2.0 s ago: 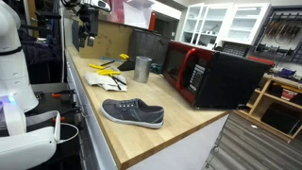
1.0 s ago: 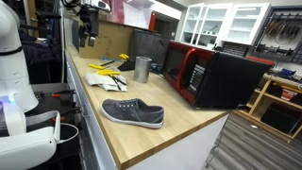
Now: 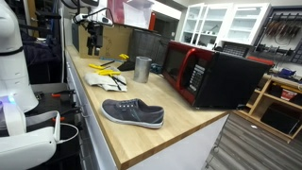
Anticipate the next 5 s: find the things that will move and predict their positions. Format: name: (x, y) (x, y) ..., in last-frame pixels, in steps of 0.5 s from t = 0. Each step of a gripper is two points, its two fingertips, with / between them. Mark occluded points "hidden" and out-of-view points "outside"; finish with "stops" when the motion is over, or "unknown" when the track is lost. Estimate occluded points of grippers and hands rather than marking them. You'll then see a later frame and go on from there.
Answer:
yellow T-handle hex key: (101, 67) (101, 67) (101, 67) (101, 67) (101, 67) (101, 67) (100, 67) (99, 67) (98, 67) (97, 67) (93, 68)
gripper: (97, 55)/(91, 55) (96, 61)/(91, 60) (94, 67)/(91, 67) (95, 67)/(91, 66) (95, 67)/(92, 66) (96, 71)/(93, 71) (97, 73)/(95, 73) (97, 72)/(97, 72) (98, 67)/(98, 67) (95, 65)/(94, 65) (90, 69)/(88, 68)

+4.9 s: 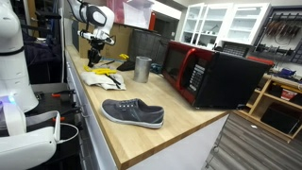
yellow T-handle hex key: (93, 68) (93, 68) (93, 68) (93, 68) (93, 68) (93, 68) (92, 66) (91, 61) (95, 50) (104, 44) (112, 41)
gripper: (91, 67)/(90, 67) (90, 71)/(85, 70) (92, 70)/(85, 68) (91, 69)/(87, 67) (90, 72)/(87, 70) (89, 72)/(88, 72) (88, 71)/(88, 71) (88, 62)/(87, 61) (93, 51)/(93, 50) (104, 46)/(104, 45) (112, 42)/(112, 41)

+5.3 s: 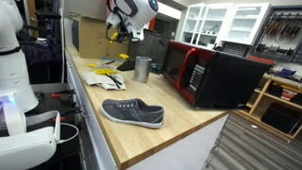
yellow T-handle hex key: (117, 41) (124, 44) (129, 46) (134, 48) (136, 48) (138, 50) (140, 55) (142, 60) (143, 62) stops
gripper: (116, 41)/(117, 41) (124, 44)/(124, 44) (131, 44)/(132, 43) (135, 47)/(136, 46) (138, 47)/(139, 46) (137, 46)/(138, 45) (136, 49)/(137, 48) (139, 53)/(140, 52) (141, 57)/(148, 53) (137, 50)/(146, 43) (127, 42)/(133, 37)

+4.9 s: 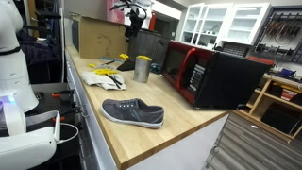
gripper: (128, 42)/(135, 37) (123, 40)/(125, 38) (130, 41)/(127, 43) (131, 42)/(127, 44) (131, 41)/(127, 44) (131, 45)/(131, 46) (138, 50)/(141, 50) (143, 51)/(147, 50) (141, 56)/(146, 54) (142, 60)/(146, 59) (144, 60)/(145, 59)

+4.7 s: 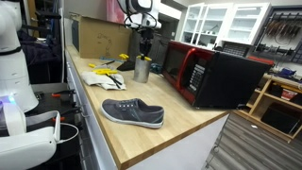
yellow T-handle hex key: (143, 63) (143, 62) (144, 58) (144, 46) (142, 35) (138, 36) (134, 44) (132, 49) stops
gripper: (143, 60)/(145, 59) (144, 59)/(145, 59) (145, 54)/(146, 54) (144, 44)/(145, 43) (143, 30)/(144, 30) (138, 32)/(139, 31) (135, 40)/(135, 40) (133, 47)/(133, 46) stops

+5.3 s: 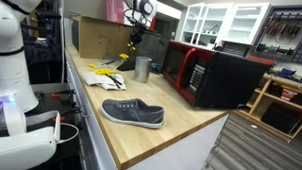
yellow T-handle hex key: (129, 51) (131, 51) (130, 53) (128, 55) (126, 54) stops
gripper: (131, 48)/(132, 48) (132, 48)/(133, 48) (132, 50)/(133, 50) (130, 52)/(131, 52) (128, 51)/(129, 52) stops

